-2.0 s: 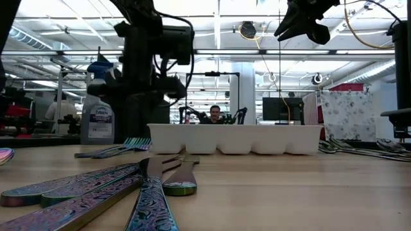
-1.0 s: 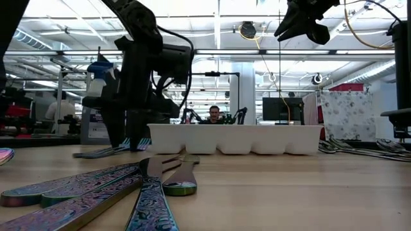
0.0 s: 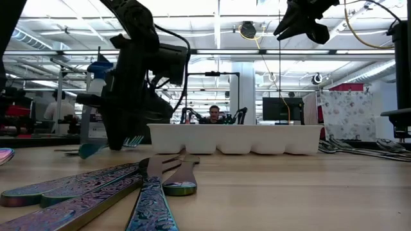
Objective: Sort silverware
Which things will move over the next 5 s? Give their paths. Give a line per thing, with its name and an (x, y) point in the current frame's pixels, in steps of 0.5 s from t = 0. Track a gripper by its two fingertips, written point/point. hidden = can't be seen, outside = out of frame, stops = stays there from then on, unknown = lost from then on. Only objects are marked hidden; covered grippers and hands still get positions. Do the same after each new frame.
iridescent fork: (108, 146) (127, 121) (150, 104) (165, 111) (170, 119) hidden hidden hidden hidden hidden hidden
white cutlery tray: (235, 139) (235, 139) (235, 139) (235, 139) (235, 139) (235, 139) (235, 139) (235, 139) (236, 139) (246, 139) (249, 139)
robot's left gripper: (116, 147)/(117, 147) (135, 118)/(136, 118) (162, 101)/(163, 101) (171, 111)/(172, 111) (181, 120)/(183, 119) (178, 122)/(186, 120) (181, 120)/(190, 117) (183, 132)/(192, 130) (187, 139)/(194, 137) (196, 131)/(198, 131) (189, 121)/(189, 121)
robot's right gripper: (275, 36)/(277, 40) (272, 34)/(275, 37) (272, 33)/(274, 37) (272, 33)/(274, 37) (272, 34)/(274, 37) (272, 34)/(275, 38) (276, 44)/(278, 48) stops

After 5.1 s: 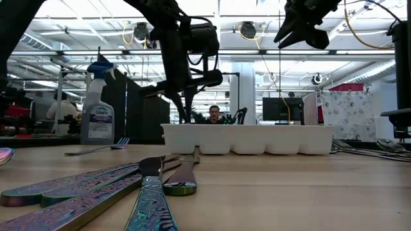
iridescent fork: (98, 148) (98, 148) (98, 148) (98, 148) (98, 148) (98, 148) (98, 148) (98, 148) (101, 143) (107, 136) hidden
white cutlery tray: (249, 139) (249, 139) (249, 139) (240, 139) (223, 139) (216, 139) stops
robot's left gripper: (190, 122)/(190, 122) (179, 126)/(186, 125) (172, 128)/(181, 128) (170, 98)/(179, 96) (163, 94)/(170, 92) (139, 95)/(146, 94) (113, 123)/(122, 124) (101, 148)/(110, 149) (107, 152)/(107, 152) (137, 103)/(137, 103) (164, 120)/(164, 120)
robot's right gripper: (275, 43)/(278, 47) (289, 66)/(293, 69) (288, 103)/(289, 103) (286, 123)/(286, 123) (281, 133)/(281, 133) (280, 130)/(280, 130) (286, 97)/(286, 97) (289, 87)/(292, 89) (281, 84)/(285, 86) (304, 90)/(308, 92) (313, 92)/(320, 95)

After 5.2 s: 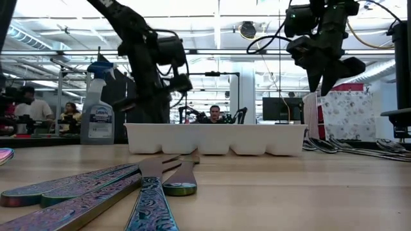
silver spoon: (358, 151) (358, 151) (358, 151) (358, 151) (357, 151) (354, 148) (351, 145) (350, 132) (340, 112) (315, 93) (253, 99)
silver spoon: (340, 149) (340, 149) (340, 149) (340, 149) (340, 149) (338, 147) (335, 145) (334, 134) (338, 137) (344, 149) (344, 149)
robot's left gripper: (164, 133)/(165, 133) (168, 120)/(175, 116) (172, 87)/(178, 82) (170, 84)/(176, 78) (168, 84)/(174, 78) (168, 84)/(175, 78) (169, 84)/(175, 78) (169, 84)/(175, 78) (169, 84)/(175, 78) (170, 82)/(175, 77) (170, 77)/(175, 70)
robot's right gripper: (314, 91)/(323, 95) (326, 99)/(340, 103) (323, 123)/(337, 128) (329, 146)/(339, 147) (339, 159)/(345, 157) (340, 157)/(341, 156) (325, 148)/(325, 148) (325, 136)/(325, 136) (327, 118)/(327, 118) (286, 93)/(286, 93) (243, 105)/(243, 105)

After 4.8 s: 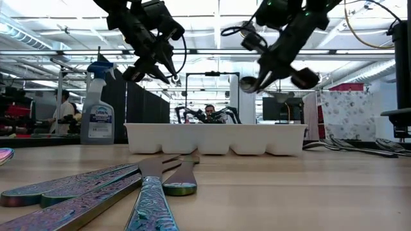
silver spoon: (262, 90) (240, 112) (233, 117) (227, 112) (229, 113) (232, 116) (236, 119) (241, 122) hidden hidden hidden
robot's left gripper: (170, 82)/(175, 76) (169, 71)/(174, 65) (168, 69)/(172, 62) (168, 68)/(173, 62) (168, 69)/(172, 62) (164, 69)/(168, 62) (164, 69)/(168, 62) (164, 68)/(168, 62) stops
robot's right gripper: (253, 95)/(253, 95) (238, 118)/(238, 118) (232, 120)/(232, 120) (224, 114)/(224, 114) (223, 113)/(223, 113) (229, 118)/(229, 118) (237, 123)/(237, 123) (241, 126)/(241, 126) (240, 126)/(244, 128) (287, 117)/(293, 118) (317, 128)/(332, 128)

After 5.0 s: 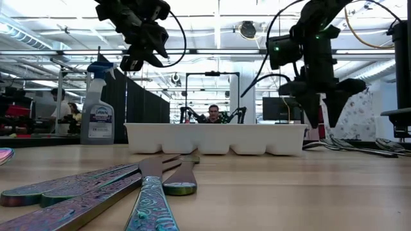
silver spoon: (344, 149) (342, 149) (335, 148) (271, 96) (236, 112) (223, 86) (209, 60) (198, 40) hidden hidden hidden
robot's left gripper: (163, 66)/(166, 59) (165, 65)/(169, 58) (172, 62)/(175, 55) (175, 59)/(178, 52) (177, 58)/(180, 51) (177, 55)/(180, 47) (179, 50)/(182, 42) outside outside outside outside
robot's right gripper: (317, 128)/(332, 128) (326, 147)/(336, 146) (319, 148)/(319, 148) (257, 98)/(257, 98) (230, 113)/(230, 113) (222, 113)/(222, 113) (204, 86)/(204, 86) (199, 23)/(199, 23) outside outside outside

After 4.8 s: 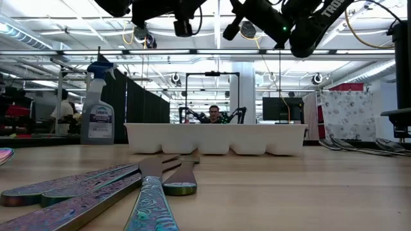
silver spoon: hidden hidden (217, 1) (215, 5) (212, 8) (211, 13) (211, 22) (208, 56) (215, 86) (236, 106) (245, 121)
robot's left gripper: outside outside outside outside outside (215, 9)/(215, 9) (210, 23)/(211, 0) (187, 1)/outside (181, 1)/outside outside outside
robot's right gripper: outside outside outside outside/(211, 5) (213, 1)/(210, 8) (209, 11)/(209, 11) (211, 19)/(211, 19) (207, 64)/(207, 64) (213, 79)/(213, 79) (240, 102)/(240, 102) (247, 114)/(247, 114)

